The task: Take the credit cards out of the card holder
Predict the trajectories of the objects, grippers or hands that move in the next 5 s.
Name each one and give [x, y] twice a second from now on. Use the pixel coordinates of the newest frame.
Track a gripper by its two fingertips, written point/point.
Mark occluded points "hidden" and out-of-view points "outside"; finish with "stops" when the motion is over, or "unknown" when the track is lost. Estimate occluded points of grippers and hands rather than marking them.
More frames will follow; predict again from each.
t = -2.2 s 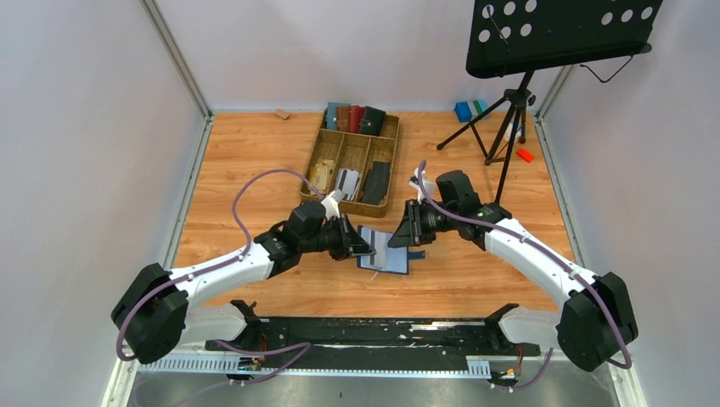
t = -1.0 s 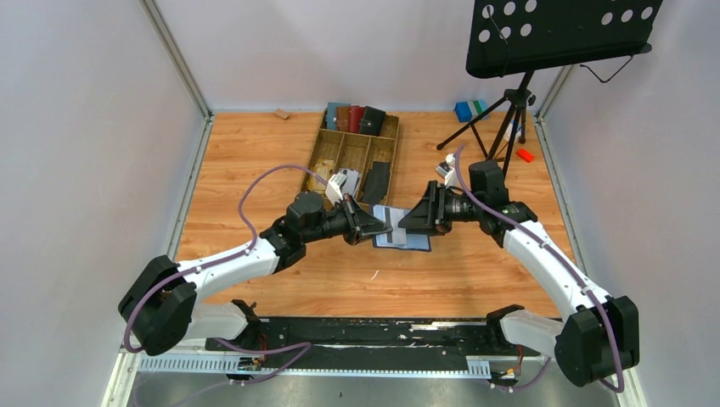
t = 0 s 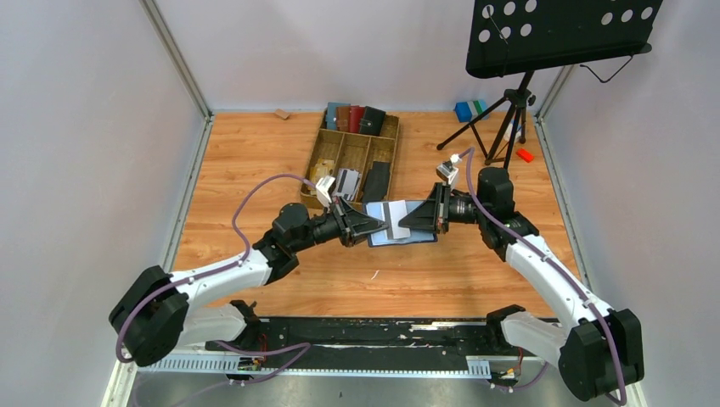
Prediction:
blue card holder: [402, 223] [359, 228] [341, 249] [335, 257] [334, 255] [334, 251] [345, 247] [356, 243] [362, 254] [365, 259] [365, 260]
white card with black stripe: [396, 219] [395, 215] [382, 199] [366, 179] [354, 178] [347, 182] stops
robot's left gripper: [385, 223]/[385, 222] [350, 223]/[350, 222] [334, 250]/[334, 249] [330, 256]/[330, 256] [325, 250]/[326, 250] [327, 252]/[328, 251] [329, 245]/[330, 245] [346, 241]/[346, 241] [353, 251]/[354, 251] [351, 258]/[358, 256] [350, 258]/[358, 255]
robot's right gripper: [400, 223]/[400, 223] [400, 221]/[400, 221] [388, 202]/[388, 202] [367, 181]/[367, 181] [351, 173]/[351, 173] [348, 179]/[349, 179] [345, 173]/[352, 178] [375, 185]/[383, 187] [385, 241]/[393, 242] [377, 261]/[377, 261] [377, 267]/[377, 267]

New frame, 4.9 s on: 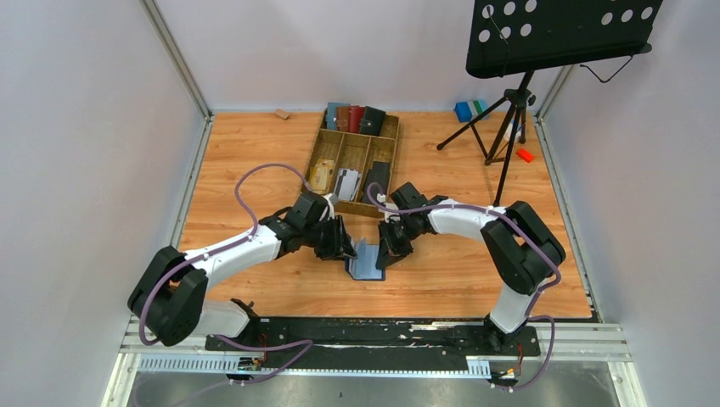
robot's left gripper: [350, 258]/[358, 256] [348, 261]/[356, 258] [350, 260]/[361, 257] [352, 264]/[363, 260] [351, 267]/[362, 263] [351, 258]/[363, 254] [370, 260]/[380, 256] [374, 267]/[384, 264] [358, 244]/[379, 241] [304, 206]/[334, 208] [250, 196]/[286, 194]
robot's right gripper: [377, 267]/[377, 267] [373, 260]/[375, 260] [364, 258]/[367, 258] [364, 260]/[368, 260] [365, 261]/[370, 261] [379, 248]/[384, 248] [402, 250]/[408, 250] [405, 253]/[411, 253] [406, 242]/[411, 242] [425, 211]/[432, 210] [453, 191]/[481, 193]

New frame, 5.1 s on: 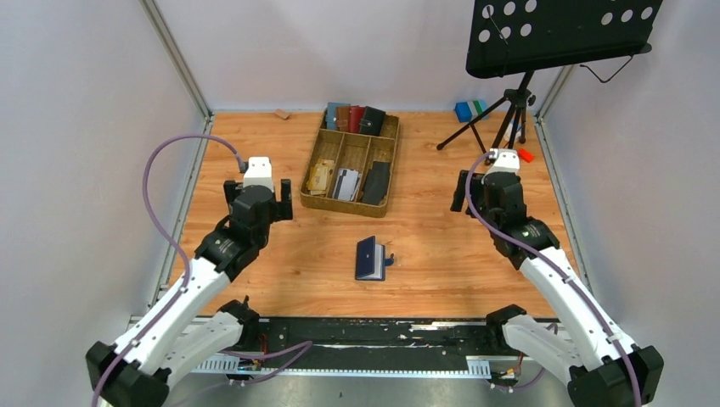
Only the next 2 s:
robot's left gripper: [246, 198]/[282, 195] [239, 219]/[271, 217] [235, 209]/[267, 206] [245, 204]/[276, 203] [246, 201]/[277, 201]
robot's right gripper: [457, 193]/[486, 196] [480, 205]/[507, 210] [478, 198]/[505, 202] stops

